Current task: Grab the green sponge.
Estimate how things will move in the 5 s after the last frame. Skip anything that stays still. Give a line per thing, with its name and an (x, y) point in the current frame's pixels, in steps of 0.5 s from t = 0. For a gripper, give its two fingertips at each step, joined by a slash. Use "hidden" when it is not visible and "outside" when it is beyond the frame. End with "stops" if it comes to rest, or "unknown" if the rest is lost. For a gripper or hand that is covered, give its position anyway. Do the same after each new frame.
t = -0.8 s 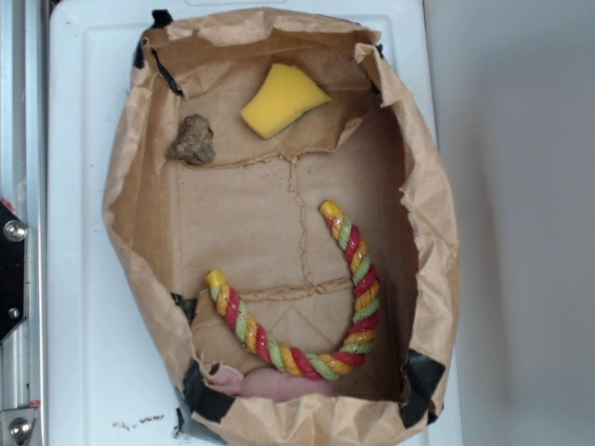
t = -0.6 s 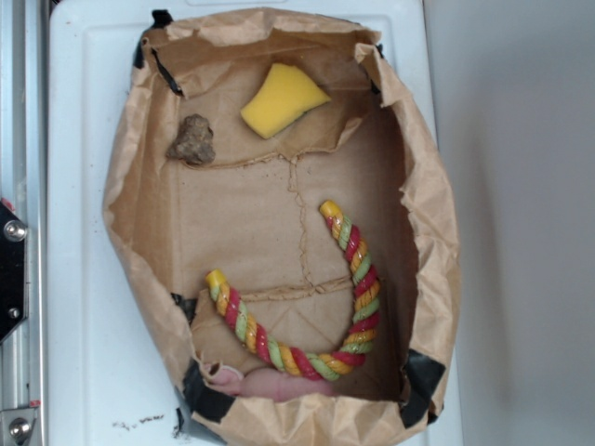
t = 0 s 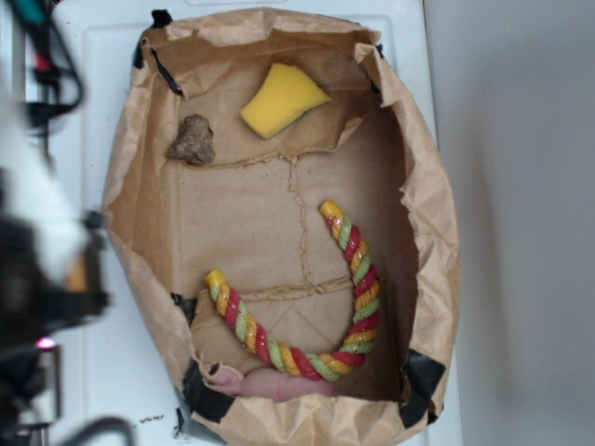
black robot gripper: (45, 342)/(42, 228) (205, 316)/(197, 189) (237, 243)/(200, 125) (231, 207)/(185, 94) (244, 200)/(186, 93) (298, 174)/(252, 81) (302, 145)/(258, 62) (297, 135)/(255, 59) (298, 140)/(259, 66) (299, 142)/(262, 71) (304, 130)/(270, 65)

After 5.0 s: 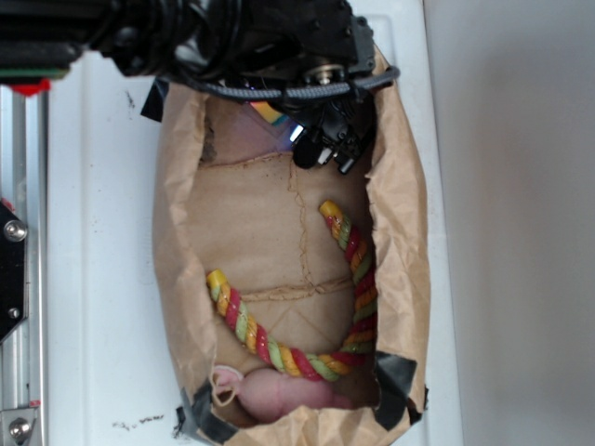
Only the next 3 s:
black robot gripper: (304, 130)/(270, 65) (305, 126)/(275, 67) (298, 117)/(281, 82) (272, 113)/(261, 88) (257, 131)/(247, 104) (246, 154)/(238, 125) (240, 167)/(232, 138)

